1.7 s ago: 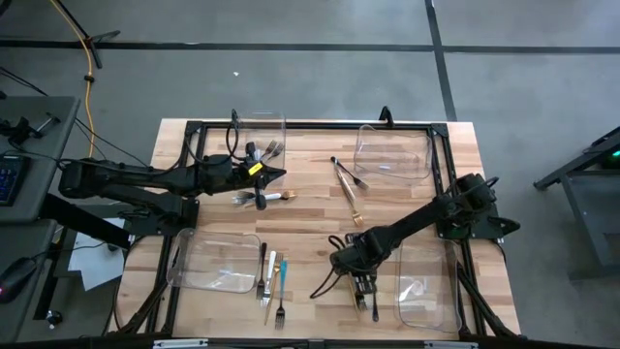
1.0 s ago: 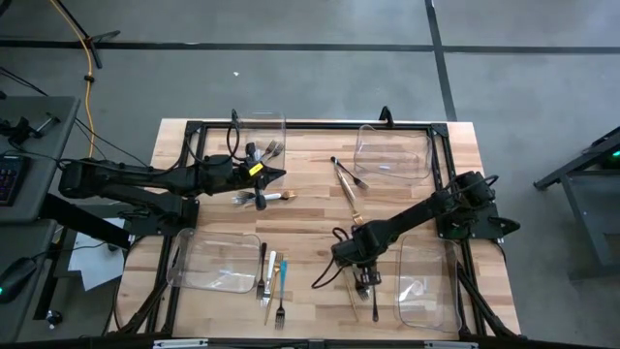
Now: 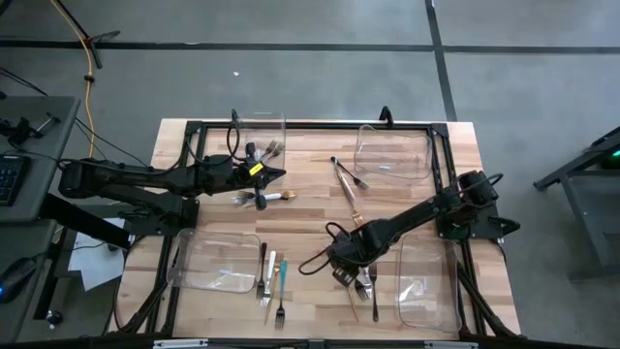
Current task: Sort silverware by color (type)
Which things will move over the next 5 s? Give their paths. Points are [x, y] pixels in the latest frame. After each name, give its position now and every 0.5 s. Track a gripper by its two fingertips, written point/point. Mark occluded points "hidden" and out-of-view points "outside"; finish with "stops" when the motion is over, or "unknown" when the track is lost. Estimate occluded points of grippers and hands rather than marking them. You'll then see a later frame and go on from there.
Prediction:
teal-handled fork: [352, 269] [352, 269] [352, 268] [352, 268] [352, 262] [351, 256] [346, 244] [339, 230] [326, 212] [306, 192] [299, 187]
white-handled fork: [366, 270] [366, 270] [366, 270] [366, 269] [372, 267] [378, 266] stops
black fork: [374, 291] [374, 291] [374, 291] [374, 291] [380, 290] [386, 289] stops
robot's left gripper: [286, 171]/[286, 171] [286, 171]/[286, 171] [286, 171]/[286, 171] [286, 171]/[286, 171] [286, 171]/[286, 171] [286, 171]/[286, 171] [286, 172]/[286, 172] [280, 168]/[280, 168] [278, 169]/[278, 169] [280, 170]/[281, 176] [294, 175]/[294, 190]
robot's right gripper: [347, 270]/[355, 261] [346, 276]/[354, 266] [347, 274]/[355, 264] [351, 268]/[356, 262] [353, 264]/[354, 263] [353, 264]/[354, 264] [356, 248]/[356, 247] [348, 224]/[348, 224] [312, 207]/[312, 207] [298, 183]/[299, 183] [295, 187]/[295, 187]

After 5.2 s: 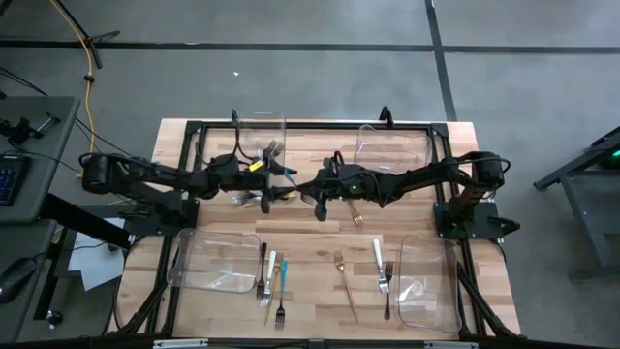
teal-handled fork: [299, 188] [287, 177] [275, 167] [260, 139] [259, 143] [259, 147] [254, 152] stops
robot's left gripper: [298, 173]/[298, 187] [298, 175]/[298, 175] [277, 161]/[277, 161] [263, 126]/[263, 126] [270, 129]/[270, 129] [264, 148]/[265, 149] [261, 134]/[266, 142] [281, 142]/[284, 153] [274, 164]/[276, 175] stops
robot's right gripper: [296, 188]/[296, 188] [297, 187]/[297, 186] [328, 189]/[332, 179] [339, 194]/[342, 184] [340, 197]/[343, 186] [340, 197]/[343, 186] [340, 198]/[343, 187] [340, 197]/[343, 187] [339, 195]/[342, 184] [339, 195]/[342, 184] [311, 232]/[311, 219]

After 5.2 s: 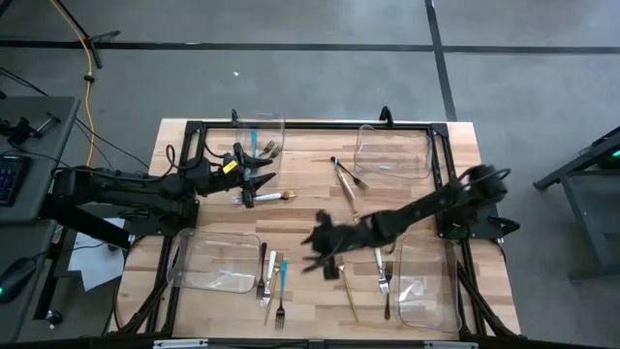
teal-handled fork: [282, 294] [282, 294] [282, 293] [286, 289] [293, 276] [295, 272] [295, 272] [296, 270] [299, 258] [308, 238] [310, 236]
robot's right gripper: [301, 260]/[300, 247] [285, 288]/[284, 284] [278, 285]/[278, 285] [284, 275]/[284, 275] [292, 254]/[292, 254] [294, 239]/[294, 239] [300, 253]/[300, 253] [299, 250]/[299, 250] [305, 235]/[305, 235] [323, 217]/[323, 217] [324, 211]/[324, 211]

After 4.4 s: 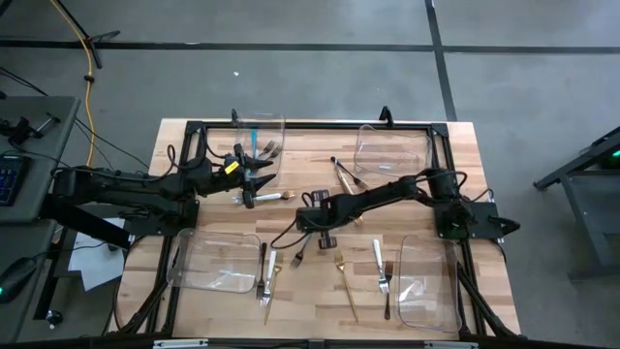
teal-handled fork: [307, 238] [310, 236] [312, 234] [313, 233] [313, 233] [313, 233] [313, 233] [313, 233] [312, 229] [311, 227] [315, 215]
robot's left gripper: [274, 163]/[276, 174] [274, 163]/[276, 175] [276, 177]/[277, 188] [281, 183]/[281, 195] [302, 197]/[305, 206] [313, 216]/[316, 225] [311, 217]/[316, 227] [312, 225]/[316, 235] [314, 225]/[316, 232] [314, 226]/[314, 226] [316, 214]/[316, 214]
robot's right gripper: [320, 221]/[320, 221] [322, 212]/[322, 212] [339, 212]/[339, 212] [351, 207]/[351, 207] [351, 193]/[351, 193] stops

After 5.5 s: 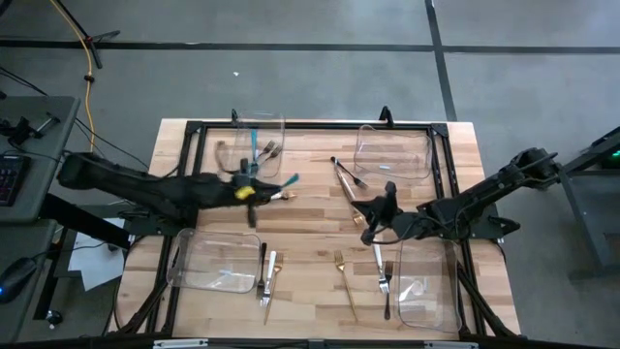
teal-handled fork: [277, 191] [272, 169] [267, 147] [263, 136] [263, 143] [262, 149] stops
robot's left gripper: [280, 189]/[280, 189] [266, 189]/[266, 190] [265, 171]/[265, 171] [261, 135]/[261, 136] [262, 151]/[262, 152] [263, 153]/[265, 155] [267, 138]/[273, 143] [274, 196]/[274, 205] stops
robot's right gripper: [351, 202]/[351, 202] [347, 204]/[347, 204] [347, 203]/[347, 203] [345, 196]/[345, 196] [348, 198]/[348, 198] [348, 198]/[348, 198] [347, 198]/[347, 198] [344, 198]/[344, 198] [343, 196]/[343, 196] [335, 217]/[335, 217] [332, 234]/[334, 229]

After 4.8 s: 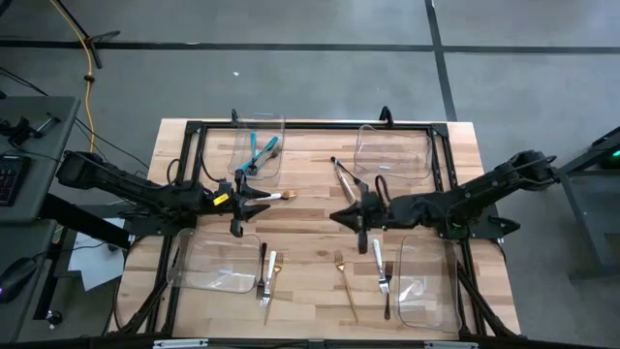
gold fork: [346, 285] [346, 285] [346, 285] [346, 285] [346, 285] [353, 281] hidden hidden hidden [324, 217] [322, 219]
white-handled fork: [380, 266] [380, 266] [380, 266] [380, 266] [380, 266] [380, 266] [380, 250] stops
robot's right gripper: [329, 219]/[329, 218] [337, 261]/[343, 253] [340, 271]/[346, 264] [341, 278]/[347, 271] [344, 281]/[349, 276] [346, 273]/[346, 273] [344, 253]/[344, 252] [325, 252]/[325, 252] [329, 243]/[329, 242] [321, 218]/[321, 218] [319, 219]/[319, 218]

